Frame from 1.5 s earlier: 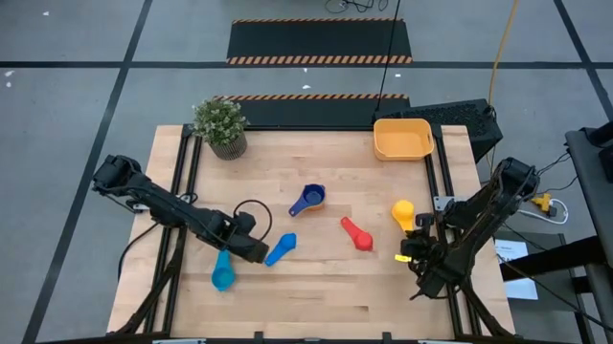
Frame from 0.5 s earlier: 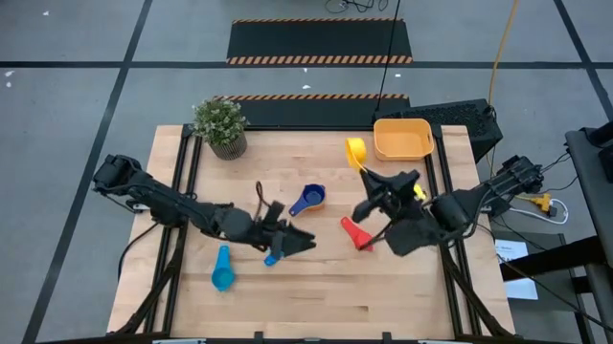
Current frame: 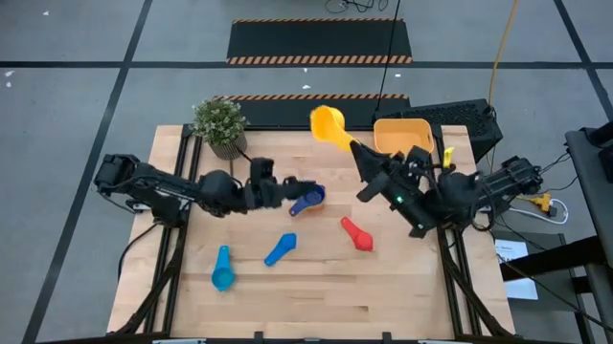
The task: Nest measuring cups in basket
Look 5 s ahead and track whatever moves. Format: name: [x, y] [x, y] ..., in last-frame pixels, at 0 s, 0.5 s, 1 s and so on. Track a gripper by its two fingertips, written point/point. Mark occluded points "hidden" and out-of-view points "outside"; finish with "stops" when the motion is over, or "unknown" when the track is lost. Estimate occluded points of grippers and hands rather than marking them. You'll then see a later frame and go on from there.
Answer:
yellow measuring cup: [331, 128] [309, 126] [286, 123] [281, 121] [277, 121] [277, 121] [276, 123] [274, 134] [266, 181] [257, 228] [258, 250]
robot's left gripper: [316, 183]/[299, 187] [302, 153]/[285, 161] [301, 142]/[289, 151] [303, 137]/[294, 146] [300, 137]/[296, 141] [296, 131]/[290, 136] [293, 136]/[293, 136] [299, 146]/[299, 146] [270, 217]/[270, 217] [246, 256]/[246, 257] [250, 280]/[250, 280]
robot's right gripper: [353, 136]/[353, 136] [316, 136]/[316, 136] [308, 134]/[308, 134] [301, 128]/[301, 128] [301, 127]/[301, 127] [301, 129]/[301, 129] [301, 132]/[301, 132] [314, 149]/[318, 146] [324, 190]/[327, 189] [289, 217]/[292, 218] [280, 225]/[280, 220]

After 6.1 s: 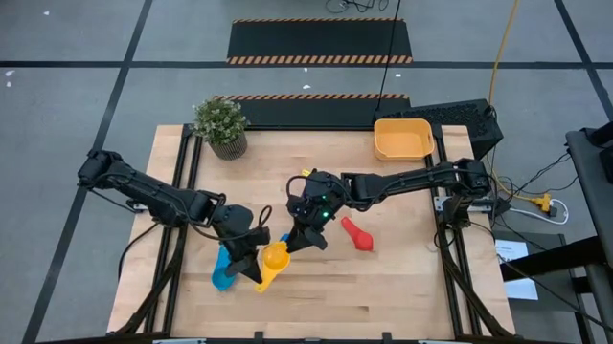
yellow measuring cup: [273, 263] [274, 263] [275, 261] [279, 251] [287, 239] [295, 224] [309, 194] [316, 179] [316, 181] [309, 191] [305, 196]
robot's left gripper: [261, 281]/[261, 281] [262, 281]/[261, 281] [261, 280]/[261, 281] [272, 266]/[272, 268] [261, 254]/[269, 263] [260, 242]/[269, 250] [258, 213]/[266, 219] [267, 192]/[275, 197] [285, 184]/[293, 187] [282, 182]/[289, 186] [282, 194]/[288, 198]
robot's right gripper: [287, 252]/[286, 246] [284, 244]/[284, 240] [285, 242]/[285, 242] [284, 228]/[284, 228] [292, 222]/[292, 222] [299, 206]/[299, 206] [318, 176]/[318, 176] [332, 165]/[332, 165] [335, 164]/[335, 164] [318, 181]/[318, 181] [318, 177]/[318, 177]

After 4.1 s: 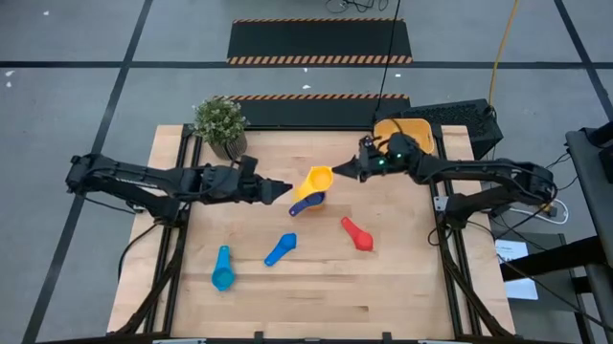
yellow measuring cup: [315, 182] [308, 193] stops
robot's left gripper: [284, 182]/[293, 185] [282, 184]/[289, 188] [282, 195]/[288, 199] [284, 193]/[289, 197] [283, 192]/[289, 196] [283, 191]/[289, 195] [281, 191]/[288, 195] [277, 192]/[289, 196] [284, 190]/[295, 192] [273, 187]/[277, 188] [279, 190]/[281, 191]
robot's right gripper: [332, 169]/[332, 169] [317, 183]/[317, 183] [319, 175]/[319, 175] [316, 181]/[316, 181] [318, 181]/[318, 181] [320, 184]/[322, 185] [321, 185]/[324, 186] [334, 172]/[337, 172] [359, 187]/[361, 185] [364, 187]/[366, 185] [367, 191]/[368, 188]

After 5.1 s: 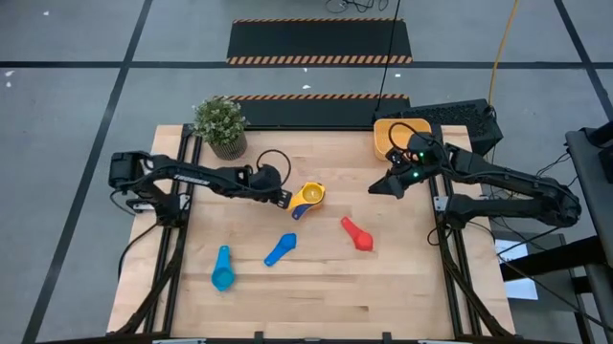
light blue measuring cup: [223, 271] [223, 271] [223, 271] [223, 271] [223, 271] [223, 271] [223, 271] [222, 270] [222, 268] [254, 247] [272, 212]
small blue measuring cup: [282, 248] [282, 248] [281, 251] [280, 254] [279, 260] stops
robot's left gripper: [281, 194]/[283, 195] [294, 206]/[296, 207] [293, 219]/[295, 220] [279, 243]/[281, 244] [257, 254]/[260, 255] [211, 240]/[220, 245] [215, 251]/[228, 255] [221, 255]/[233, 257] [232, 256]/[233, 257] [262, 235]/[262, 235] [272, 199]/[272, 199]
robot's right gripper: [368, 191]/[369, 188] [372, 192]/[373, 189] [374, 193]/[375, 191] [376, 196]/[377, 194] [374, 192]/[376, 190] [367, 193]/[369, 192] [362, 215]/[364, 213] [358, 232]/[360, 229] [356, 235]/[358, 232] [354, 231]/[356, 228] [352, 225]/[354, 222]

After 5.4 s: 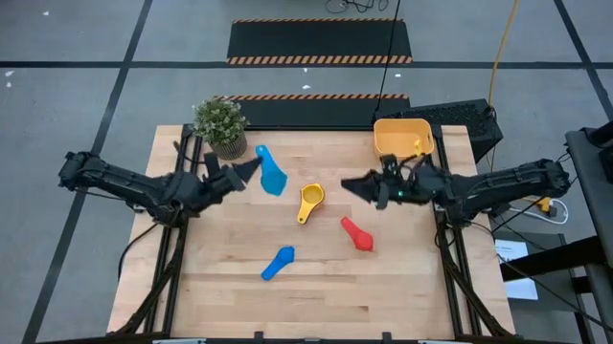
light blue measuring cup: [271, 173] [273, 139] [271, 115] [278, 109] [280, 108] [281, 107] [282, 108] [283, 108] [284, 107] [296, 98] [308, 116]
robot's left gripper: [263, 158]/[263, 158] [260, 125]/[260, 125] [250, 105]/[250, 105] [259, 97]/[259, 97] [263, 98]/[263, 98] [262, 98]/[262, 98] [265, 100]/[265, 100] [266, 100]/[266, 100] [267, 101]/[267, 99] [275, 113]/[276, 109] [283, 137]/[282, 132]
robot's right gripper: [342, 182]/[341, 180] [313, 155]/[312, 155] [304, 127]/[303, 131] [303, 120]/[301, 122] [303, 118]/[302, 120] [304, 116]/[304, 117] [304, 117]/[303, 118] [303, 119]/[303, 119] [306, 114]/[306, 114] [321, 99]/[321, 99] [334, 113]/[334, 113]

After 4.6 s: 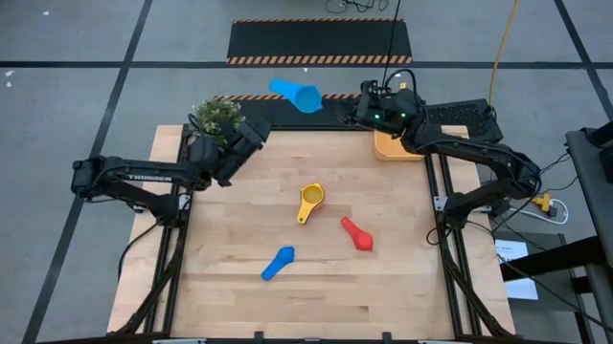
light blue measuring cup: [299, 96] [310, 121] [316, 149] [314, 155] [312, 161] [312, 167] [313, 171] [316, 169] [316, 169] [313, 171] [310, 174]
robot's left gripper: [276, 114]/[277, 111] [282, 141]/[280, 137] [283, 155]/[281, 153] [279, 154]/[274, 152] [283, 167]/[279, 166] [291, 174]/[288, 172] [291, 172]/[287, 171] [290, 172]/[288, 172] [290, 175]/[289, 175] stops
robot's right gripper: [323, 100]/[323, 100] [335, 120]/[335, 120] [340, 141]/[340, 141] [337, 154]/[337, 154] [336, 152]/[336, 152] [336, 157]/[336, 157] [337, 161]/[337, 161] [338, 159]/[338, 159] stops

